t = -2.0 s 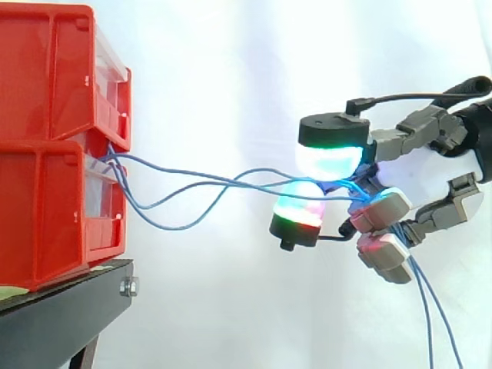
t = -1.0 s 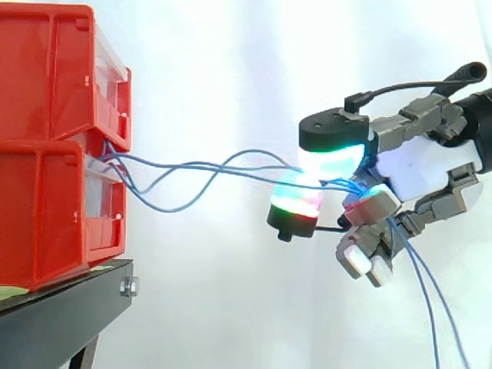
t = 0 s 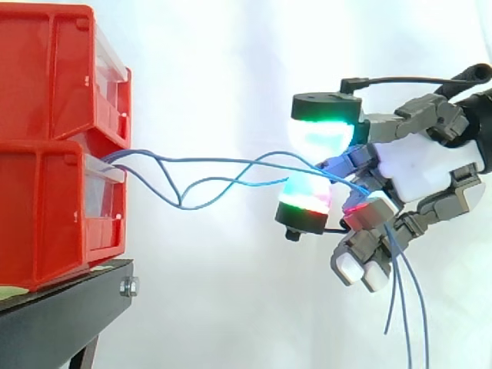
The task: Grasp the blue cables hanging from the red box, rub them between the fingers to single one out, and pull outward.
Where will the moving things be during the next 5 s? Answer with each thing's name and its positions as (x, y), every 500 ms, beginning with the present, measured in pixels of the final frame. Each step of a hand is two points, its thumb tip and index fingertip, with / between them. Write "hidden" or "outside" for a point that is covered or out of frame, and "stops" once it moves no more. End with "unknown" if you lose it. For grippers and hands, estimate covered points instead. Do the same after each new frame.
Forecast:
blue cable: (273, 183) (273, 219) (252, 246) (233, 264) (229, 254) (238, 227) (243, 203) (248, 190) (249, 193) (245, 198) (250, 203)
blue cable: (307, 171) (296, 207) (271, 226) (250, 231) (247, 256) (266, 236) (277, 217) (284, 187) (261, 208) (187, 254) (160, 251)
blue cable: (284, 153) (281, 191) (256, 227) (235, 251) (236, 261) (252, 218) (266, 204) (271, 189) (259, 203) (198, 264) (156, 258)
five-fingered robot hand: (315, 149)/(309, 179) (319, 189)/(318, 221) (306, 230)/(298, 262) (291, 257)/(279, 288) (304, 287)/(282, 292) (311, 241)/(274, 226) (322, 216)/(280, 202) (313, 187)/(285, 192) (325, 210)/(285, 198) (334, 222)/(287, 204) (325, 222)/(292, 210)

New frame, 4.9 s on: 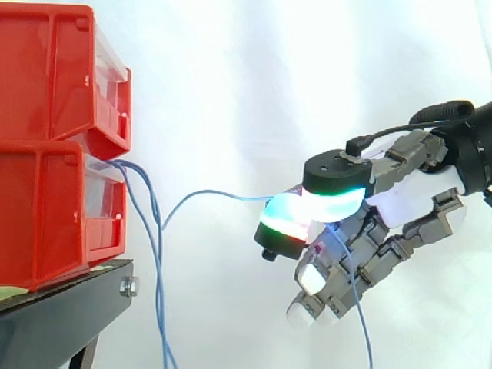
blue cable: (253, 198) (240, 222) (233, 238) (226, 254) (224, 259) (241, 273) (253, 292) (260, 278) (253, 282) (255, 271) (256, 248)
blue cable: (160, 251) (158, 251) (162, 251) (165, 251) (165, 251) (163, 251) (151, 251) (150, 251) (161, 251) stops
five-fingered robot hand: (323, 214)/(291, 201) (332, 253)/(300, 242) (351, 296)/(321, 287) (369, 339)/(343, 331) (375, 355)/(351, 349) (414, 364)/(392, 367) (389, 318)/(368, 326) (368, 280)/(349, 288) (374, 312)/(356, 318) (358, 283)/(339, 286) (337, 243)/(318, 244)

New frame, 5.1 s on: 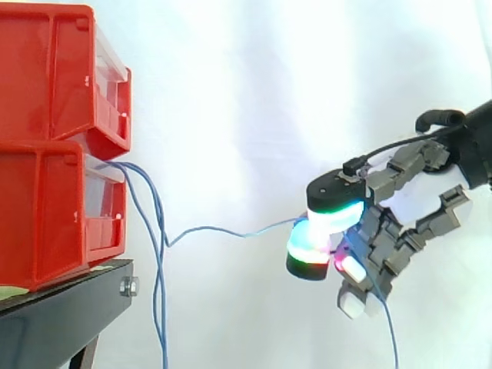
blue cable: (255, 233) (250, 207) (252, 193) (252, 190) (254, 194) (257, 203) (258, 202) (255, 208) (260, 212) (258, 204) (271, 209)
five-fingered robot hand: (328, 226)/(310, 228) (305, 199)/(288, 204) (289, 181)/(280, 194) (289, 182)/(280, 196) (290, 182)/(284, 200) (291, 180)/(290, 206) (300, 199)/(290, 210) (291, 185)/(290, 209) (309, 206)/(287, 214) (298, 198)/(288, 211) (315, 206)/(294, 212)

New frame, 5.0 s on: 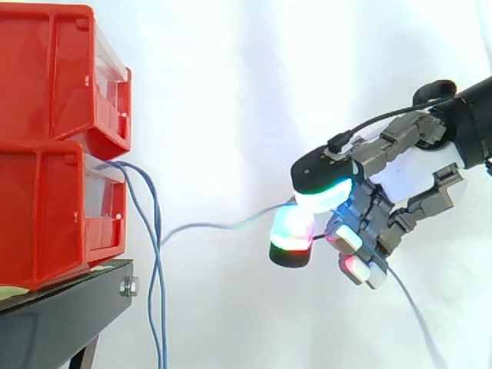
blue cable: (271, 209) (264, 198) (265, 187) (271, 186) (277, 186) (282, 184) (287, 181) (288, 184) (273, 202) (244, 192) (222, 176)
blue cable: (158, 251) (155, 251) (156, 251) (156, 251) (155, 251) (155, 251) (155, 251) (153, 251) (143, 251) stops
five-fingered robot hand: (315, 206)/(294, 212) (306, 183)/(293, 200) (308, 174)/(291, 193) (307, 171)/(293, 193) (306, 168)/(294, 193) (309, 168)/(297, 192) (313, 170)/(303, 189) (323, 176)/(314, 192) (334, 192)/(323, 207) (306, 194)/(287, 204) (287, 188)/(260, 194)

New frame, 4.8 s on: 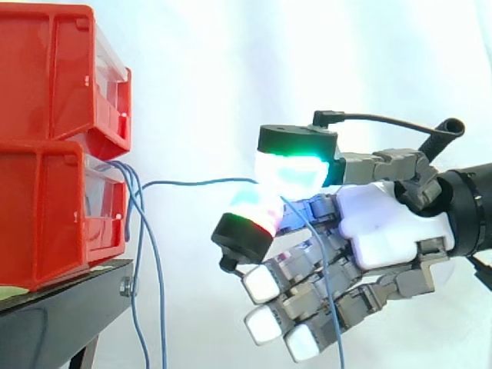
blue cable: (220, 181) (226, 169) (225, 179) (213, 221) (213, 239) stops
five-fingered robot hand: (284, 190)/(260, 197) (290, 185)/(261, 189) (303, 208)/(271, 211) (327, 273)/(297, 277) (337, 304)/(307, 310) stops

